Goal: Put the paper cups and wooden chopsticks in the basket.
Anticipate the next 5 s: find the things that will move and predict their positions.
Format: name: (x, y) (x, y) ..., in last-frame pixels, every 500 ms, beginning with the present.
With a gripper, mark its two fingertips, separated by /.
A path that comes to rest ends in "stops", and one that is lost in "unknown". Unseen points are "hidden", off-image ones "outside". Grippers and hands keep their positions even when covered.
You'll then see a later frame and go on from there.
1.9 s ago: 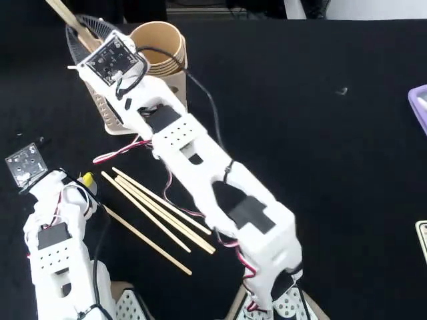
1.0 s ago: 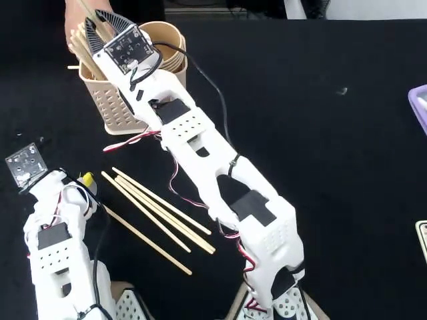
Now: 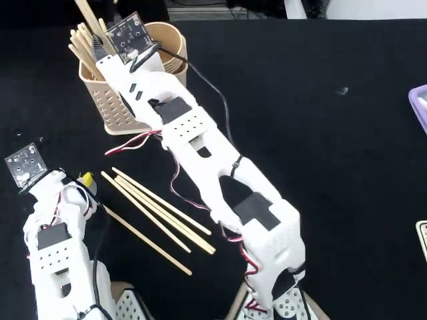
wooden chopstick: (97, 28) (108, 63) stops
wooden chopstick: (99, 27) (113, 63) stops
wooden chopstick: hidden (20, 123) (24, 134) (28, 145) (31, 153) (31, 155) (31, 159) (31, 159) (31, 159) (20, 157) hidden
left gripper: (59, 188)/(65, 184) (59, 188)/(65, 184) (45, 185)/(54, 178) (31, 181)/(43, 172) (16, 177)/(32, 163) (3, 169)/(21, 149) (10, 167)/(31, 141) (17, 166)/(36, 141) (21, 165)/(40, 144) (16, 158)/(21, 154) outside
right gripper: (94, 35)/(112, 23) (97, 20)/(119, 12) (126, 86)/(145, 77) (156, 152)/(171, 142) (179, 206)/(192, 194) stops

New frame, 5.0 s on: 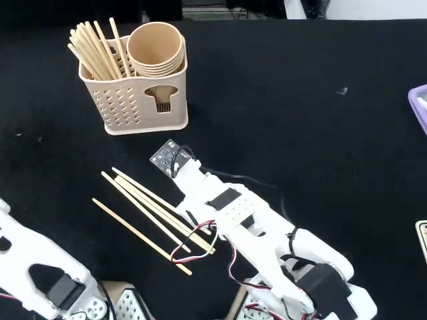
wooden chopstick: hidden (11, 77) (64, 43) (86, 52) (92, 66) (94, 76) (95, 82) stops
wooden chopstick: (161, 201) (161, 201) (161, 201) (161, 201) (161, 201) (161, 201) (161, 201) (161, 201) (161, 201) (165, 202) (172, 202)
wooden chopstick: (167, 213) (167, 213) (167, 213) (167, 213) (167, 213) (167, 213) (167, 213) (167, 213) (167, 213) (173, 207) (180, 204)
wooden chopstick: (163, 216) (163, 216) (163, 216) (163, 216) (163, 216) (163, 216) (163, 216) (163, 216) (163, 216) (169, 209) (175, 205)
left gripper: outside (1, 69)/(8, 65) (58, 42)/(65, 38) (78, 41)/(89, 36) (68, 49)/(81, 43) (45, 57)/(60, 49) (36, 82)/(51, 75) (46, 135)/(57, 130) (56, 188)/(63, 184) stops
right gripper: (179, 207)/(192, 195) (179, 207)/(192, 195) (179, 207)/(192, 195) (179, 207)/(192, 195) (179, 207)/(192, 195) (179, 207)/(192, 195) (176, 209)/(189, 196) (169, 214)/(181, 199) (162, 219)/(173, 203) (177, 214)/(184, 204) (182, 210)/(188, 202)

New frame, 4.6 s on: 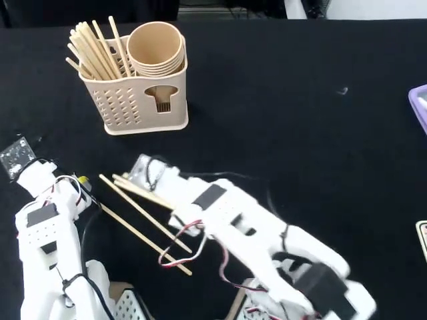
wooden chopstick: (166, 203) (174, 201) (181, 200) (181, 197) (181, 195) (181, 193) (180, 191) (150, 156) (89, 98) (69, 50) (83, 11)
wooden chopstick: (175, 206) (181, 204) (187, 202) (189, 201) (188, 198) (187, 195) (186, 192) (159, 160) (102, 103) (80, 55) (89, 16)
wooden chopstick: (170, 207) (176, 204) (183, 202) (194, 204) (197, 206) (201, 208) (204, 209) hidden (211, 215) stops
right gripper: (180, 213)/(186, 205) (182, 210)/(188, 201) (184, 206)/(190, 198) (186, 203)/(191, 197) (185, 201)/(190, 194) (184, 198)/(189, 191) (183, 195)/(188, 189) (155, 166)/(162, 159) (103, 117)/(112, 109) (76, 63)/(87, 54) (72, 8)/(83, 1)

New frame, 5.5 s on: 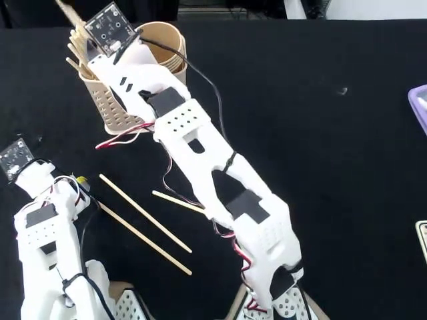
wooden chopstick: (85, 32) (94, 62) (98, 75) stops
wooden chopstick: (90, 36) (99, 60) (102, 70) stops
wooden chopstick: (211, 215) (211, 215) (211, 215) (211, 215) hidden hidden (99, 14) (85, 22) (95, 62) (96, 75) (96, 75)
left gripper: (54, 187)/(61, 183) (54, 187)/(61, 183) (54, 187)/(61, 183) (54, 187)/(61, 183) (54, 187)/(61, 183) (54, 187)/(61, 183) (54, 187)/(61, 183) (54, 187)/(61, 183) (54, 187)/(61, 183) (38, 194)/(44, 190) (5, 211)/(10, 205)
right gripper: (87, 40)/(104, 28) (121, 81)/(138, 70) (160, 166)/(173, 153) (178, 205)/(185, 194) (175, 190)/(180, 182) (148, 121)/(154, 115) (96, 25)/(105, 21) (70, 9)/(83, 5) (72, 32)/(95, 18) (116, 101)/(137, 84) (147, 198)/(161, 181)

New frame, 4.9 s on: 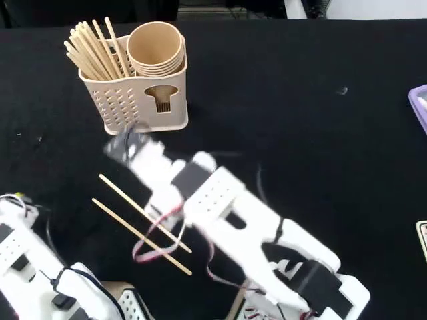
wooden chopstick: (145, 213) (145, 213) (145, 213) (145, 213) (137, 226) (137, 157) (139, 67) (101, 31) (86, 23) (101, 43) (119, 61)
wooden chopstick: (142, 236) (142, 236) (142, 236) (142, 236) (142, 235) (141, 167) (141, 81) (101, 39) (85, 28) (96, 46) (109, 65)
left gripper: (5, 210)/(11, 204) (3, 213)/(8, 207) (3, 213)/(8, 207) (3, 213)/(8, 207) (3, 213)/(8, 207) (14, 205)/(20, 200) (28, 196)/(35, 191) (49, 190)/(56, 186) (57, 188)/(64, 184) stops
right gripper: (149, 189)/(164, 172) (135, 237)/(147, 215) (141, 243)/(155, 215) (139, 239)/(151, 214) (138, 236)/(144, 225) (144, 183)/(151, 175) (151, 117)/(162, 108) (99, 48)/(110, 40) (80, 30)/(96, 19) (90, 32)/(106, 20) (127, 49)/(136, 44)

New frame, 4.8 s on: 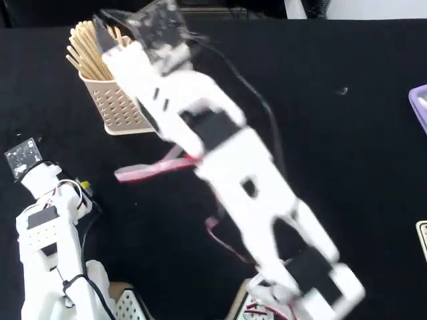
left gripper: (57, 188)/(64, 184) (58, 193)/(66, 190) (70, 205)/(78, 202) (86, 217)/(94, 216) stops
right gripper: (93, 16)/(103, 10) (176, 98)/(185, 94) (230, 157)/(238, 154) (251, 187)/(258, 185) (258, 203)/(265, 200) stops

